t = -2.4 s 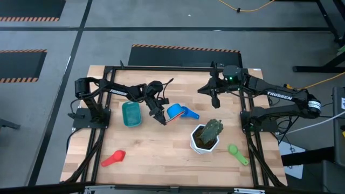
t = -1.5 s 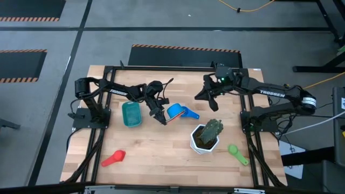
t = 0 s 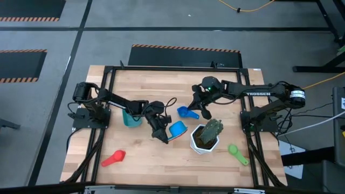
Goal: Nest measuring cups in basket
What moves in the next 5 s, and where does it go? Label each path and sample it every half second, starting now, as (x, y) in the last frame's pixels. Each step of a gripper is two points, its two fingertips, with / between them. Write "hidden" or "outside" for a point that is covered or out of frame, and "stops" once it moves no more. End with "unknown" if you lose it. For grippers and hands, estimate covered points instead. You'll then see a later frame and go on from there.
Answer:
stack of nested light blue, grey and orange measuring cups: (177, 130) (179, 126) (180, 122) (180, 120) stops
robot's left gripper: (168, 141)/(168, 143) (172, 138)/(172, 140) (175, 134)/(175, 136) (176, 132)/(177, 134) stops
robot's right gripper: (188, 110)/(187, 109) (188, 110)/(187, 109) (188, 110)/(187, 109) (188, 110)/(187, 109) (186, 105)/(186, 103) (185, 102)/(185, 101) (186, 98)/(186, 97) (186, 99)/(186, 97) (186, 100)/(186, 99) (188, 105)/(188, 104) (188, 105)/(188, 104)

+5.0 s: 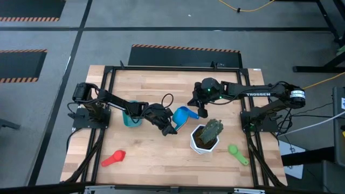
robot's right gripper: (188, 105)/(188, 104) (188, 105)/(188, 104) (188, 105)/(188, 104) (188, 105)/(188, 104) (188, 105)/(188, 104) (188, 102)/(188, 101) (188, 97)/(188, 95) (189, 97)/(190, 92) (188, 98)/(192, 86) stops

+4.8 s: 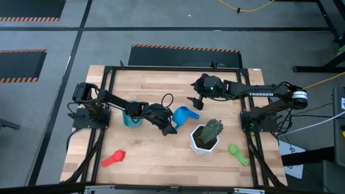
stack of nested light blue, grey and orange measuring cups: (180, 119) (180, 117) (179, 115) (160, 105) (155, 109) (157, 112) (161, 114) (164, 116) stops
robot's left gripper: (176, 131)/(177, 133) (176, 130)/(178, 132) (175, 128)/(176, 130) (156, 115)/(157, 117) (154, 124)/(155, 125) (158, 127)/(158, 126) (160, 129)/(160, 128) (165, 131)/(165, 130) stops
robot's right gripper: (187, 97)/(191, 85) (186, 97)/(190, 84) (186, 96)/(190, 84) (185, 99)/(188, 87) (181, 113)/(179, 98) (173, 117)/(170, 102) (167, 115)/(165, 101) (164, 115)/(163, 100) (164, 113)/(163, 106) (164, 110)/(163, 107) (164, 110)/(164, 107)

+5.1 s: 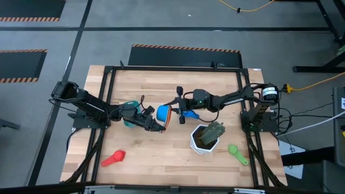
stack of nested light blue, grey and orange measuring cups: (164, 115) (165, 119) (166, 118) (166, 110) (167, 113) (169, 116) (170, 118) (171, 119) stops
robot's left gripper: (165, 131)/(165, 130) (163, 134)/(163, 133) (159, 140)/(159, 140) (156, 134)/(156, 136) (155, 120)/(155, 124) (155, 118)/(155, 122) stops
robot's right gripper: (164, 110)/(164, 107) (164, 112)/(164, 109) (165, 109)/(165, 107) (165, 102)/(165, 100) (166, 104)/(166, 102) (169, 112)/(168, 110) (169, 112)/(169, 110) (169, 113)/(169, 110) (168, 113)/(167, 108) (169, 111)/(168, 105) (184, 107)/(183, 102)

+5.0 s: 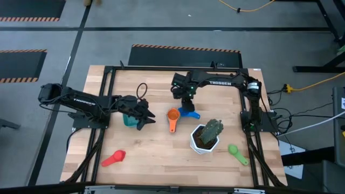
dark blue measuring cup: (188, 113) (188, 113) (188, 113) (188, 113) (189, 112) (188, 100) (176, 101) (167, 104) stops
robot's left gripper: (155, 117)/(156, 122) (155, 118)/(156, 122) (156, 116)/(156, 121) (156, 116)/(156, 121) (156, 112)/(157, 117) (156, 103)/(158, 107) (156, 92)/(159, 95) (158, 96)/(160, 99) stops
robot's right gripper: (184, 107)/(183, 102) (188, 109)/(187, 104) (184, 109)/(184, 104) (184, 107)/(184, 107) (185, 108)/(186, 107) (188, 94)/(188, 94) (171, 93)/(171, 93) (165, 96)/(166, 96) stops

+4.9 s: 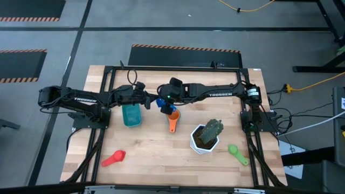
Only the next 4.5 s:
dark blue measuring cup: (165, 104) (165, 104) (165, 105) (165, 107) (167, 111) (170, 116) (172, 121) (173, 120) stops
robot's left gripper: (159, 97)/(159, 97) (159, 97)/(159, 97) (159, 97)/(159, 98) (160, 99)/(160, 99) (166, 100)/(166, 100) (173, 104)/(173, 104) (174, 111)/(174, 111) (175, 110)/(175, 110) stops
robot's right gripper: (163, 96)/(163, 95) (163, 96)/(163, 95) (162, 99)/(163, 95) (170, 95)/(170, 91) (194, 90)/(195, 85) (209, 95)/(211, 91) (207, 101)/(208, 97) stops

